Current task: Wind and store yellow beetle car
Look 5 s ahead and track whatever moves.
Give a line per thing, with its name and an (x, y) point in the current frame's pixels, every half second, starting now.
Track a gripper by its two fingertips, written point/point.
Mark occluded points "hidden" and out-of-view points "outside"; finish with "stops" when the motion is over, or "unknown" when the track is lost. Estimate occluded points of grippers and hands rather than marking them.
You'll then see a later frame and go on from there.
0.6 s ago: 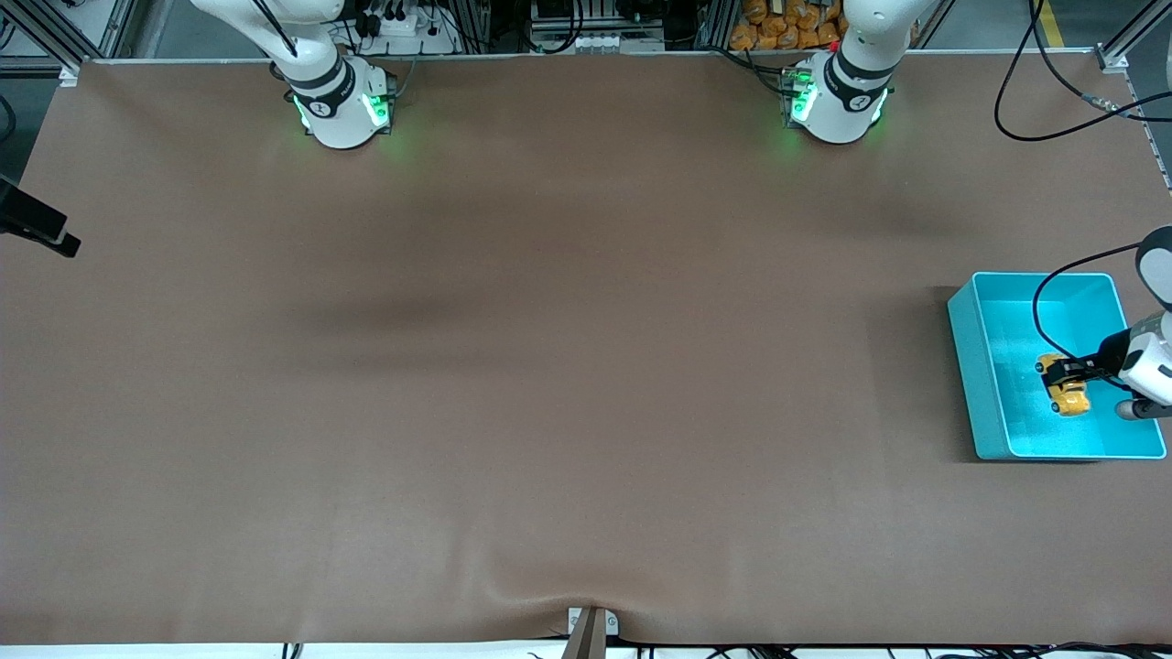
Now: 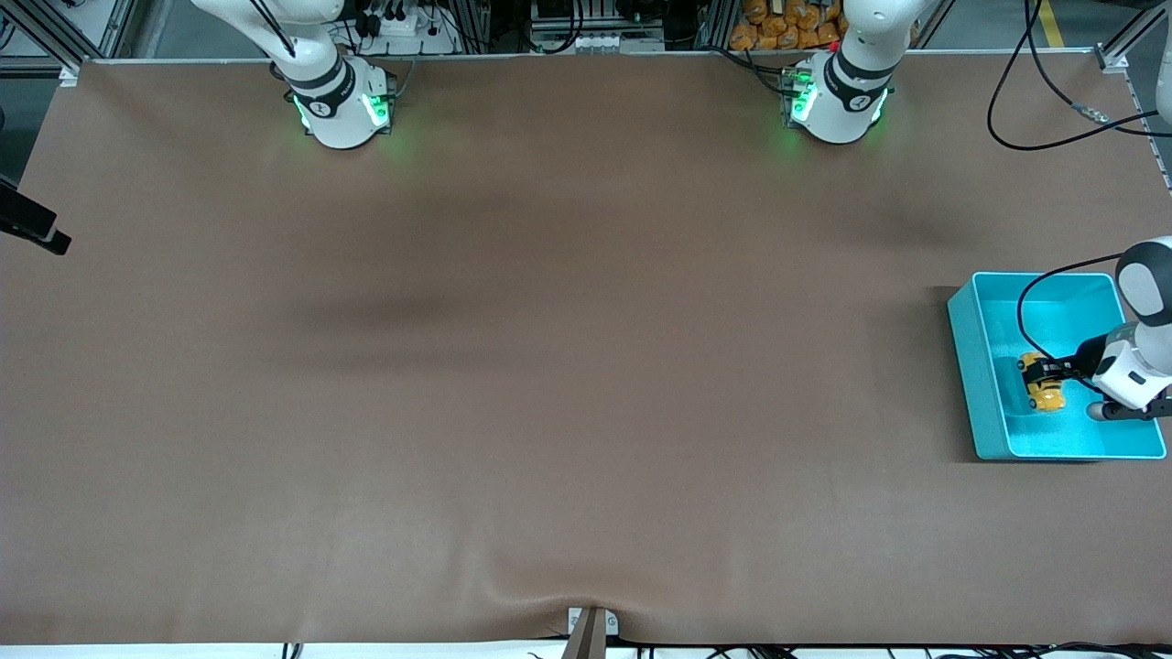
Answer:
robot's left gripper: (1025, 381)/(1048, 379) (1016, 379)/(1044, 377) (1067, 383)/(1125, 384) (1087, 371)/(1158, 374) (1025, 327)/(1098, 326) (980, 268)/(1056, 265) (978, 234)/(1056, 233) (981, 217)/(1060, 217) (982, 211)/(1060, 210) stops

